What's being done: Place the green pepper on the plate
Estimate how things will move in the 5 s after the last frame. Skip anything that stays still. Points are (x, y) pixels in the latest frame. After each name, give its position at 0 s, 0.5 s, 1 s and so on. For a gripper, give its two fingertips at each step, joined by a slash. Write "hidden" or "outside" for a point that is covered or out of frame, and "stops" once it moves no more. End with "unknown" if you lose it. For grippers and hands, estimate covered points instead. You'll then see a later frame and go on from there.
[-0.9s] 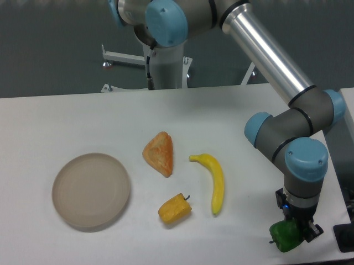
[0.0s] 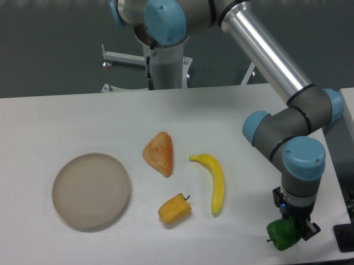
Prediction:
green bell pepper: (283, 234) (236, 214) (190, 194) (144, 185) (110, 184) (100, 182) (96, 182) stops
gripper: (299, 235)/(290, 224) (269, 221)/(260, 210) (212, 190)/(203, 181) (150, 178)/(139, 171) (120, 178)/(110, 172) (111, 177)/(101, 171) (108, 177)/(99, 171) (105, 178)/(95, 172) stops

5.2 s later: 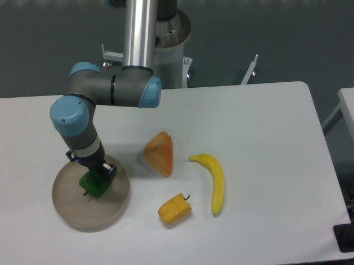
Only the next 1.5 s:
gripper: (105, 178)/(96, 172) (108, 179)/(92, 169) (111, 176)/(91, 161) (173, 165)/(152, 148)

